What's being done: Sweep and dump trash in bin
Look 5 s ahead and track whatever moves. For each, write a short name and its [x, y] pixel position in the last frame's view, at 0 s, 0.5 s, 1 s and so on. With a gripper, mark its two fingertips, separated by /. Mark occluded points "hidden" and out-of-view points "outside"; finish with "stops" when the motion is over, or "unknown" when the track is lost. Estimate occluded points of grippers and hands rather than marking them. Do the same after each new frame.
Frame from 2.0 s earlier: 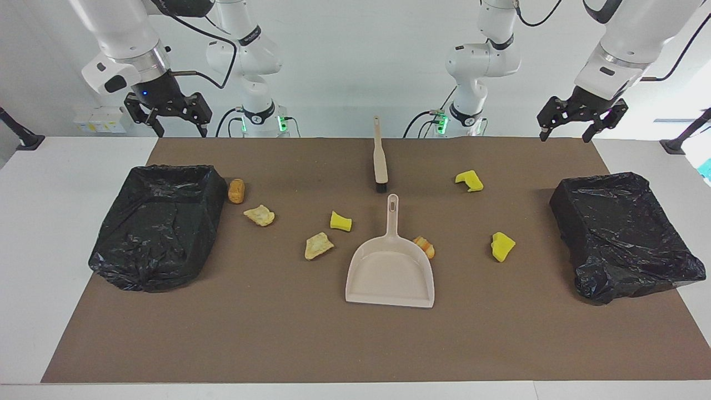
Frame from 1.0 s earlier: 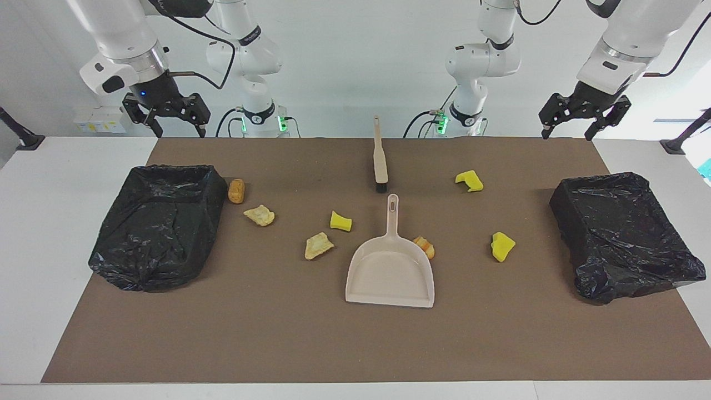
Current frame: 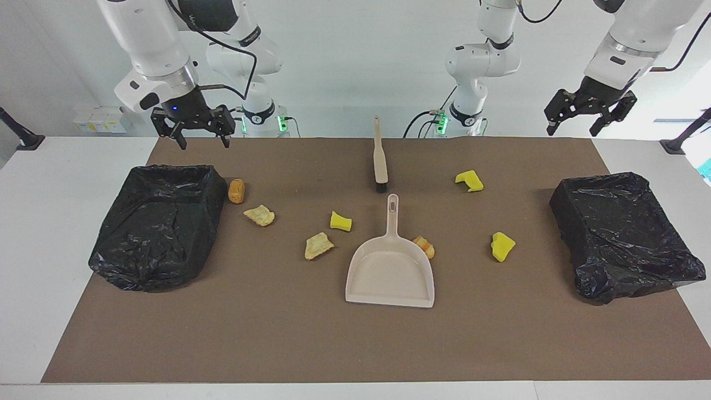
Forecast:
beige dustpan: [390, 262] [390, 262] [390, 262] [390, 262] [390, 262] [389, 264] [388, 266] [357, 256] [332, 233] [328, 213] [326, 208]
robot's left gripper: [549, 132]/[589, 132] [546, 132]/[586, 133] [524, 137]/[562, 139] [493, 148]/[528, 152] [473, 140]/[507, 146] [457, 135]/[489, 141] [439, 134]/[470, 138] [419, 131]/[448, 135] [391, 131]/[419, 132] [374, 132]/[399, 132] [367, 134]/[391, 134]
robot's right gripper: [236, 175]/[274, 174] [292, 197]/[327, 199] [342, 210]/[375, 212] [373, 217]/[404, 217] [376, 224]/[396, 224] [376, 225]/[392, 224] [375, 227]/[385, 226] [331, 214]/[341, 211] [292, 200]/[300, 193] [288, 194]/[292, 185] [289, 194]/[292, 185]

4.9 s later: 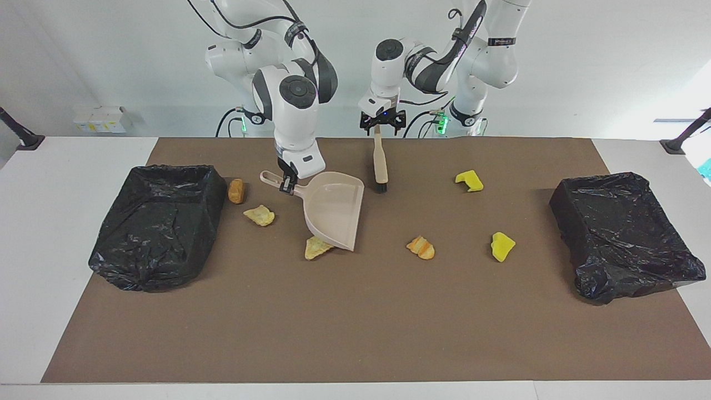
beige dustpan: [327, 208] [326, 208] [325, 208] [325, 208] [327, 207] [338, 204] [350, 202] stops
beige hand brush: [380, 159] [380, 159] [380, 159] [380, 159] [384, 157] [425, 157] [480, 159] [489, 159] [476, 162] [446, 170] [407, 175]
notched yellow sponge piece: [470, 180] [470, 180] [470, 180] [470, 180] [470, 180] [470, 180] [470, 180] [470, 180] [467, 182] [440, 190] [398, 195]
robot's left gripper: [367, 134]/[392, 134] [368, 135]/[388, 135] [373, 136]/[382, 136] [374, 135]/[381, 135] [390, 132]/[397, 131] [429, 133]/[436, 130] [460, 137]/[466, 133] [458, 139]/[463, 134] [441, 144]/[446, 140] [405, 150]/[412, 147] [386, 147]/[393, 146]
robot's right gripper: [290, 194]/[293, 186] [288, 193]/[292, 185] [288, 193]/[292, 185] [289, 193]/[292, 185] [296, 192]/[299, 183] [314, 192]/[316, 184] [317, 197]/[317, 189] stops

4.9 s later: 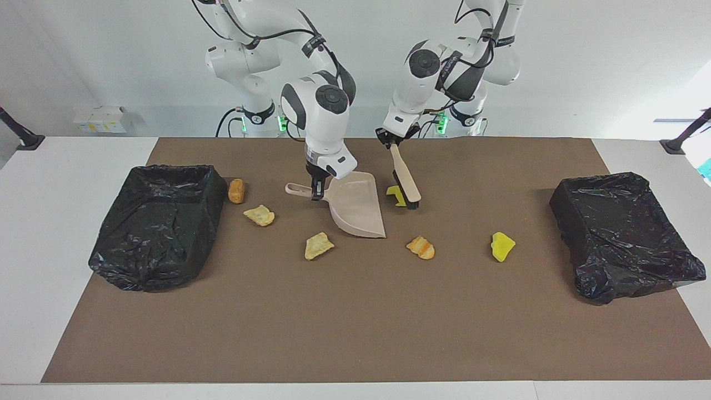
beige hand brush: [403, 173] [431, 189] [455, 199] [528, 222] [543, 242] [515, 244] [473, 235] [438, 221] [409, 205] [398, 194] [424, 192]
notched yellow sponge piece: [398, 196] [400, 194] [400, 194] [400, 194] [400, 194] [400, 194] [400, 194] [398, 191] [393, 180] [389, 172] [389, 172]
chunky yellow sponge piece: [502, 246] [502, 246] [502, 246] [502, 246] [502, 246] [493, 246] [459, 236] [424, 219] [397, 200] [378, 188] [378, 189]
orange striped bread piece: [421, 248] [421, 248] [421, 248] [421, 248] [421, 248] [421, 248] [421, 248] [403, 234] [373, 208] [352, 190] [352, 190]
robot's left gripper: [386, 147]/[394, 146] [417, 156]/[425, 155] [476, 175]/[485, 176] [541, 195]/[550, 197] [545, 212]/[554, 214] [519, 214]/[528, 216] [487, 207]/[495, 211] [453, 195]/[460, 200] [412, 173]/[418, 178] [410, 167]/[418, 170] [420, 156]/[428, 155]

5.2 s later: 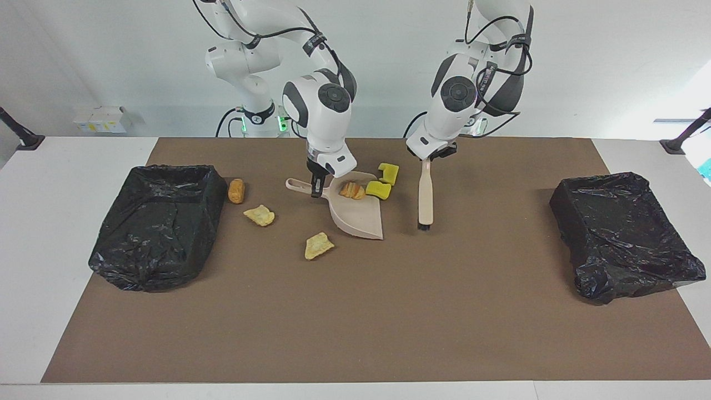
beige dustpan: [349, 203] [340, 200] [341, 200] [343, 200] [344, 201] [347, 202] [352, 203] [353, 202] [351, 202] [344, 203] [315, 200]
beige hand brush: [425, 191] [418, 163] [400, 161] [385, 170] [370, 178] [362, 191] [366, 194] [379, 194] [388, 190] [406, 188] [420, 184]
notched yellow sponge piece: [389, 172] [389, 172] [386, 174] [374, 186] [364, 195] [360, 200] [367, 202] [366, 202] [365, 202] [361, 202] [332, 199]
chunky yellow sponge piece: [378, 189] [363, 183] [362, 183] [358, 186] [355, 197] [359, 210] [364, 214] [366, 215] [366, 220] [362, 221] [333, 219]
orange striped bread piece: [352, 190] [339, 188] [339, 188] [338, 189] [338, 193] [341, 193] [346, 192] [348, 192] [347, 192] [342, 192] [314, 187]
robot's left gripper: [417, 149]/[425, 148] [398, 136]/[405, 133] [380, 139]/[386, 136] [363, 149]/[369, 146] [348, 153]/[355, 151] [351, 162]/[358, 163] [358, 165]/[366, 167] [376, 163]/[384, 164] [386, 156]/[395, 157] [407, 154]/[416, 154] [418, 143]/[426, 143]
robot's right gripper: [314, 197]/[314, 189] [306, 201]/[305, 193] [306, 201]/[305, 193] [308, 202]/[306, 194] [309, 202]/[309, 194] [314, 201]/[314, 193] [316, 200]/[316, 192] [317, 199]/[317, 191] [311, 199]/[312, 190] [297, 198]/[298, 190] [234, 198]/[235, 188]

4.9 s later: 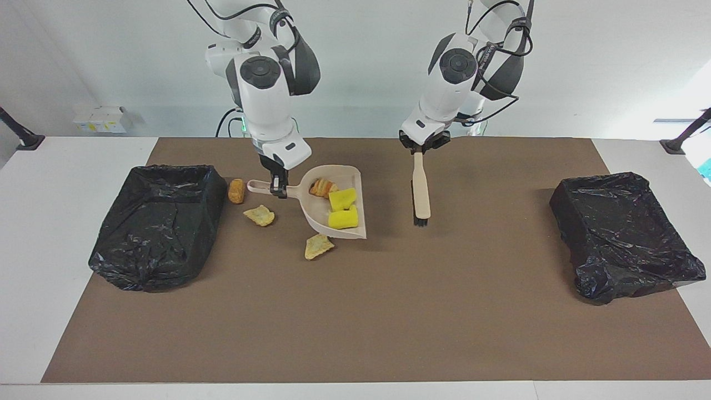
beige dustpan: [325, 200] [249, 198] [170, 197] [128, 193] [113, 186] [110, 184] [127, 182] [184, 192] [243, 212] [308, 226] [375, 243]
beige hand brush: [420, 186] [421, 171] [403, 162] [398, 161] [398, 161] [397, 161] [397, 161] [397, 161] [397, 161] [397, 161] hidden
notched yellow sponge piece: [342, 199] [267, 198] [189, 198] [149, 200] [144, 195] [143, 195] [149, 211] stops
chunky yellow sponge piece: [343, 219] [265, 220] [180, 218] [132, 218] [136, 218] [141, 224] [131, 237] stops
orange striped bread piece: [323, 188] [250, 185] [178, 181] [154, 182] [190, 192] [189, 191] [181, 190] hidden [180, 190] stops
robot's left gripper: [417, 145]/[425, 145] [401, 137]/[408, 137] [390, 136]/[398, 136] [388, 137]/[395, 137] [386, 137]/[399, 136] [385, 141]/[411, 139] [432, 145]/[463, 146] [482, 140]/[519, 143] [528, 149]/[567, 152] [530, 150]/[570, 153] [533, 149]/[573, 152]
robot's right gripper: [245, 197]/[246, 187] [164, 196]/[167, 186] [107, 183]/[113, 173] [67, 164]/[76, 155] [57, 151]/[66, 142] [55, 143]/[64, 134] [100, 155]/[109, 147] [160, 168]/[169, 161] [219, 172]/[230, 168] [297, 187]/[307, 185] [365, 203]/[376, 202]

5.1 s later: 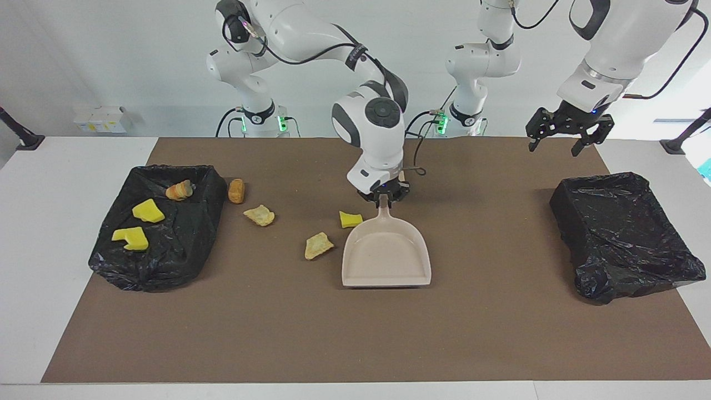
beige dustpan: [386, 246] [401, 252] stops
beige hand brush: hidden hidden hidden [397, 161] [397, 161] [397, 161] [397, 161] [393, 161] [383, 161] [340, 158] [283, 168]
robot's left gripper: [533, 149]/[573, 152] [535, 152]/[575, 156] [533, 151]/[573, 153] [533, 151]/[573, 153] [536, 151]/[576, 152] [537, 150]/[577, 151] [531, 154]/[570, 156] [491, 175]/[530, 177] [445, 196]/[480, 197] [411, 214]/[444, 215] [393, 215]/[424, 216]
robot's right gripper: [376, 206]/[386, 206] [392, 220]/[408, 219] [388, 201]/[419, 199] [393, 163]/[422, 164] [385, 146]/[411, 146] [379, 136]/[402, 136] [382, 135]/[400, 135] [387, 136]/[394, 137] [384, 136]/[391, 137] [347, 129]/[354, 131] [296, 141]/[303, 145]

